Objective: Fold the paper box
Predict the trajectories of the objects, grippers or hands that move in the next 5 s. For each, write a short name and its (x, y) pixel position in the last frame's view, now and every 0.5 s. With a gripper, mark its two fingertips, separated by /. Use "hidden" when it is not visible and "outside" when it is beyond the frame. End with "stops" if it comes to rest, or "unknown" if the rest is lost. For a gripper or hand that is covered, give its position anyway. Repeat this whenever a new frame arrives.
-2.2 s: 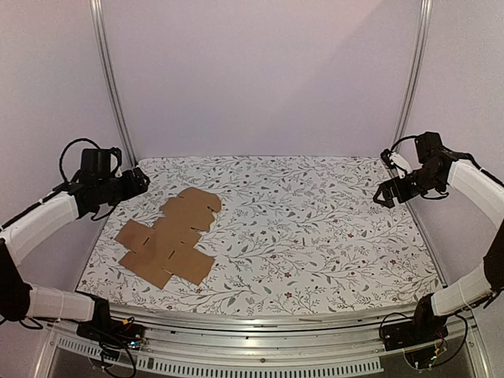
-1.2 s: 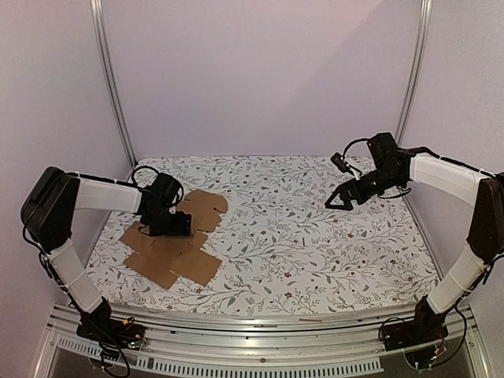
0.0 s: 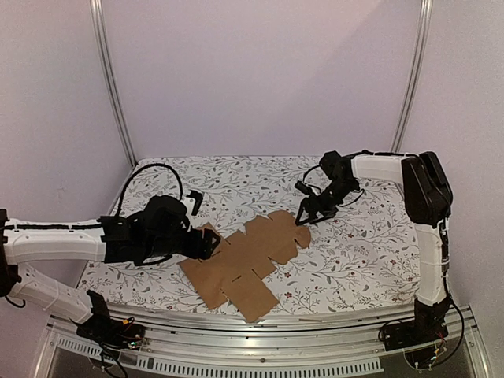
brown cardboard box blank: (244, 260) (239, 262) (244, 244) (262, 192) (271, 190) (276, 203) (276, 204) (276, 204) (278, 215) (281, 231) (283, 239)
robot's left gripper: (196, 234)/(220, 239) (170, 253)/(191, 252) (165, 251)/(187, 250) (162, 247)/(185, 245) (164, 244)/(188, 243) (159, 237)/(183, 234) (184, 219)/(207, 216) (211, 234)/(231, 231) (210, 233)/(228, 230) (205, 233)/(225, 229) (195, 239)/(216, 232)
robot's right gripper: (298, 223)/(311, 222) (292, 229)/(297, 230) (298, 210)/(298, 210) (318, 153)/(318, 153) (326, 120)/(326, 119) (314, 280)/(307, 266) (322, 190)/(331, 178) (311, 205)/(324, 204) (301, 217)/(310, 218) (304, 236)/(304, 236) (316, 256)/(323, 259)

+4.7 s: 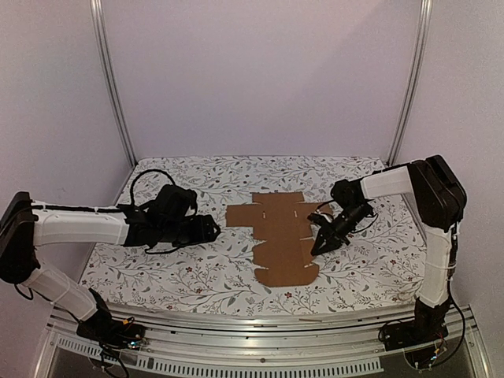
brown cardboard box blank: (282, 236) (284, 241) (285, 243) (285, 243) (285, 243) (285, 243) (285, 243) (284, 246) (276, 258) stops
robot's left gripper: (198, 235)/(219, 230) (203, 236)/(222, 229) (218, 219)/(236, 211) (226, 216)/(241, 207) (241, 196)/(255, 187) (251, 199)/(262, 192) (259, 200)/(265, 195) (266, 198)/(266, 198) (272, 201)/(272, 201) stops
robot's right gripper: (313, 253)/(314, 253) (318, 241)/(327, 241) (306, 209)/(314, 207) (304, 203)/(317, 200) (305, 199)/(318, 201) (301, 199)/(313, 203) (300, 200)/(311, 204) (301, 202)/(313, 205) (314, 191)/(322, 186) (311, 207)/(314, 201) (308, 214)/(310, 211)

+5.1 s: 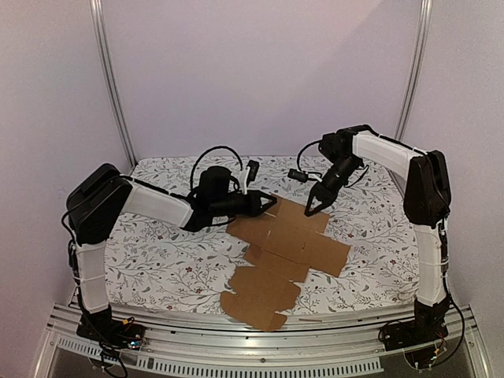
brown cardboard box blank: (280, 256) (280, 257) (286, 254) (290, 251) (291, 241) (288, 248) (285, 244) (277, 240) (283, 253) (283, 244) (284, 240)
robot's left gripper: (275, 201)/(276, 201) (258, 201)/(266, 202) (220, 219)/(235, 221) (222, 223)/(236, 225) (240, 216)/(247, 218) (246, 221)/(252, 222) (229, 214)/(239, 217) (218, 215)/(230, 216) (222, 219)/(233, 222) (237, 219)/(237, 219) (240, 205)/(241, 205)
robot's right gripper: (308, 214)/(308, 212) (306, 215)/(307, 214) (304, 207)/(304, 207) (304, 205)/(304, 205) (303, 195)/(303, 195) (302, 205)/(302, 205) (297, 206)/(297, 206) (287, 192)/(287, 192) (295, 208)/(295, 208) (295, 206)/(295, 206) (294, 198)/(294, 198)

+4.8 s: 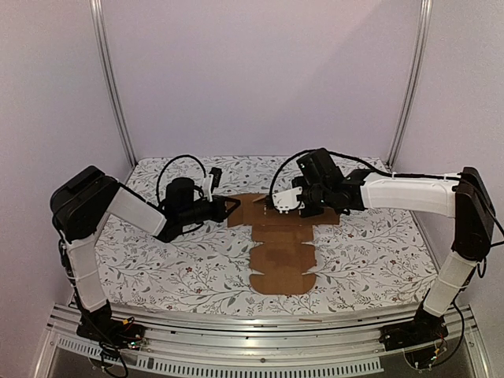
brown cardboard box blank: (283, 237) (285, 242) (284, 238) (283, 233) (284, 238) (283, 241) (283, 241) (282, 244) (280, 239) (277, 233) (274, 229)
robot's left gripper: (239, 203)/(239, 203) (241, 215)/(241, 216) (239, 212)/(239, 213) (239, 206)/(239, 206) (235, 206)/(240, 209) (234, 178)/(244, 183) (248, 198)/(257, 204) (249, 198)/(259, 203) (221, 214)/(233, 215) (217, 240)/(229, 236) (236, 230)/(250, 226)
robot's right gripper: (294, 196)/(294, 196) (292, 201)/(290, 196) (290, 209)/(288, 203) (291, 191)/(289, 172) (293, 194)/(293, 193) (293, 198)/(293, 198) (294, 199)/(294, 198) (294, 205)/(294, 204) (289, 194)/(289, 194) (289, 188)/(289, 188) (290, 189)/(290, 189)

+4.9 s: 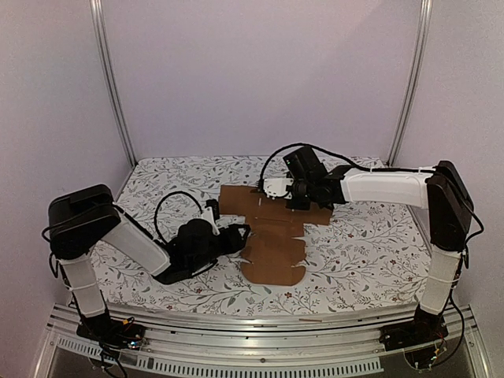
brown cardboard box blank: (274, 229) (273, 231) (274, 232) (275, 234) (275, 233) (276, 237) (279, 245) (282, 252) stops
robot's left gripper: (235, 231)/(249, 227) (252, 232)/(262, 229) (263, 224)/(272, 223) (238, 226)/(255, 222) (246, 231)/(260, 227) (259, 226)/(271, 224) (259, 234)/(272, 233) (236, 221)/(245, 220) (244, 213)/(249, 212) (254, 213)/(259, 212) (259, 214)/(263, 213)
robot's right gripper: (290, 189)/(290, 188) (290, 191)/(290, 190) (290, 193)/(290, 193) (291, 195)/(291, 194) (291, 195)/(291, 195) (291, 198)/(291, 197) (291, 209)/(291, 209) stops

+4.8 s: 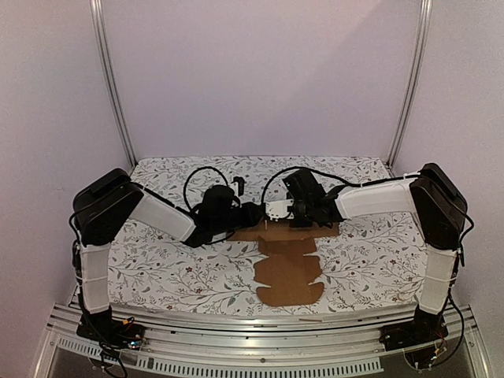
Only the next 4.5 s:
brown cardboard box blank: (286, 251) (284, 249) (283, 245) (280, 231) (284, 231) (287, 233) (289, 234) stops
robot's left gripper: (260, 212)/(264, 211) (258, 221)/(263, 220) (258, 222)/(264, 221) (222, 217)/(235, 216) (201, 216)/(215, 214) (227, 215)/(238, 215) (250, 217)/(259, 220) (223, 208)/(233, 212) (222, 193)/(232, 193) (243, 214)/(250, 216)
robot's right gripper: (290, 207)/(290, 207) (289, 204)/(289, 204) (289, 203)/(289, 202) (289, 191)/(289, 190) (288, 196)/(288, 196) (289, 199)/(289, 198) stops

